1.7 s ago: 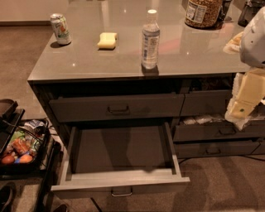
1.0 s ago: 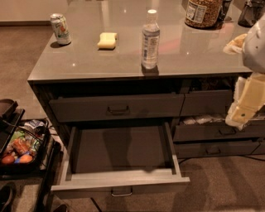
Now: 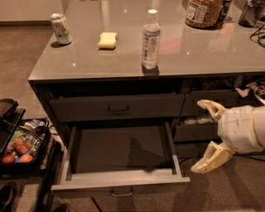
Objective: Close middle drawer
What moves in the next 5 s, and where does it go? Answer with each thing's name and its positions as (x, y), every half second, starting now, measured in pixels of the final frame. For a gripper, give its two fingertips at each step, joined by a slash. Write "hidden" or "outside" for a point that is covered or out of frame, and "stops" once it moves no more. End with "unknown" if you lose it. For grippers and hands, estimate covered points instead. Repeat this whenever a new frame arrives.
robot gripper: (198, 103)/(193, 169) (192, 105)/(189, 170) (186, 107)/(184, 171) (181, 131)/(180, 189) (178, 157)/(173, 210) (173, 158)/(170, 210) (169, 159)/(166, 210) (164, 162)/(162, 206) (161, 173)/(160, 195) (158, 186)/(157, 190) (154, 197)/(154, 200)

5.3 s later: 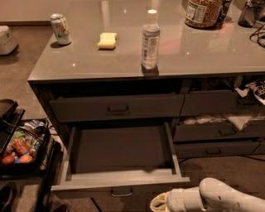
dark gray drawer with metal handle: (120, 160) (120, 159) (120, 158) (120, 153) (120, 152) (120, 152) (120, 150) (120, 144) (120, 141) (120, 136) (120, 132)
robot gripper: (151, 203)/(151, 206) (152, 199)/(152, 202) (155, 188)/(155, 191) (155, 185)/(155, 188) (156, 183)/(156, 185) (156, 182)/(155, 185) (153, 182)/(153, 185) (155, 175)/(155, 178) (157, 169)/(157, 172) (158, 163)/(158, 165) (157, 157)/(157, 159)

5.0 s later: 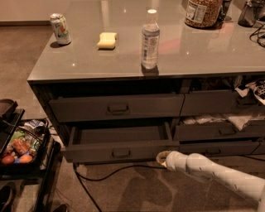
dark gray drawer with metal handle: (120, 132) (120, 125) (120, 125) (119, 124) (119, 121) stops
robot gripper: (157, 157)/(157, 159) (157, 149)/(157, 152) (159, 147)/(158, 149) (163, 143)/(162, 145) (164, 139)/(164, 141) (164, 137)/(164, 140) (163, 139)/(163, 141) (166, 143)/(166, 146) (177, 138)/(176, 140) (190, 136)/(188, 139) (195, 139)/(192, 141)

